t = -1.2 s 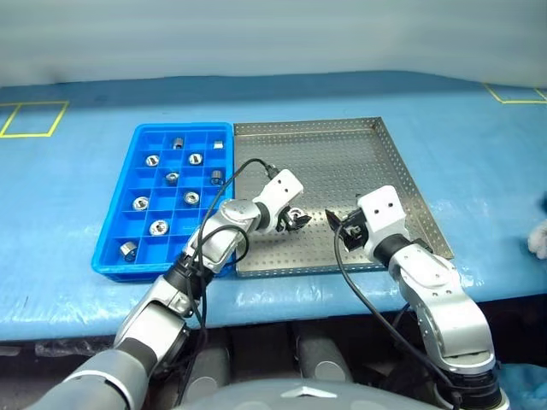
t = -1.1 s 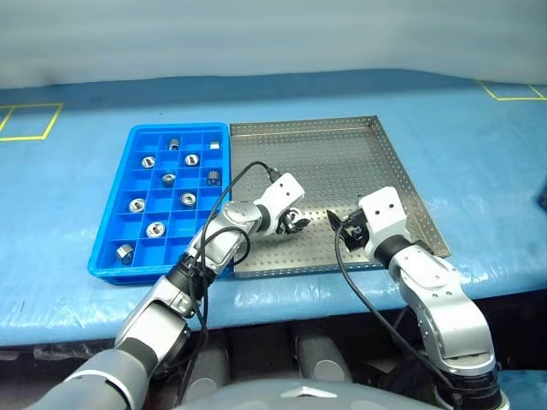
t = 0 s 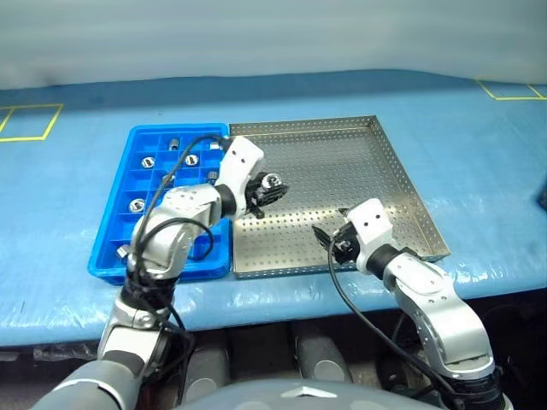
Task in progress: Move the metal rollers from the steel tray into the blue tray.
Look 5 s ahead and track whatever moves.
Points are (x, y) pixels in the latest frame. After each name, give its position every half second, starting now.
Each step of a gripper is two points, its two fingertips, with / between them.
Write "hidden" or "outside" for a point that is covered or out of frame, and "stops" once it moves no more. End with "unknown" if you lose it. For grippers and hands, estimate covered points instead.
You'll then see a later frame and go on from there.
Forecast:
silver metal roller: (272, 182) (231, 211) (201, 233) hidden hidden hidden hidden hidden hidden (202, 244) (209, 242)
silver metal roller: hidden hidden (404, 244) hidden hidden hidden (385, 228) (365, 220) (312, 203) (260, 185) (239, 209)
left gripper: (288, 187)/(272, 175) (247, 215)/(230, 204) (215, 237)/(199, 226) (237, 225)/(218, 213) (260, 214)/(238, 199) (295, 227)/(278, 207) (316, 242)/(304, 220) (308, 239)/(294, 217) (266, 215)/(246, 197) (225, 191)/(197, 177) (216, 206)/(188, 191)
right gripper: (312, 225)/(338, 209) (291, 233)/(312, 211) (273, 237)/(291, 211) (287, 228)/(308, 205) (300, 220)/(324, 200) (335, 220)/(361, 205) (358, 225)/(382, 215) (348, 219)/(368, 211) (296, 205)/(312, 193) (244, 190)/(256, 176) (230, 196)/(243, 174)

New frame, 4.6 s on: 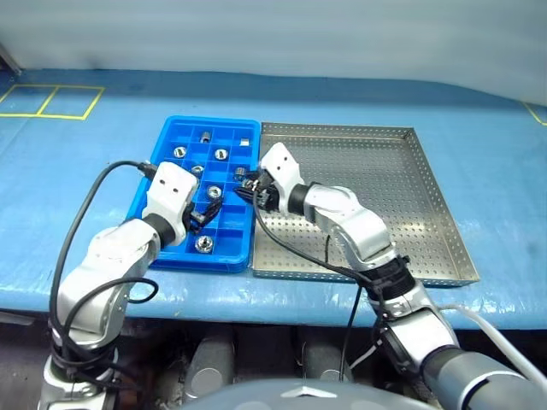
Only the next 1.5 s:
silver metal roller: (250, 185) (237, 214) (240, 217) (234, 219)
left gripper: (222, 198)/(195, 183) (215, 208)/(186, 193) (244, 187)/(218, 174) (279, 195)/(249, 181)
right gripper: (233, 190)/(246, 175) (229, 198)/(242, 174) (309, 182)/(332, 167) (331, 196)/(362, 176)

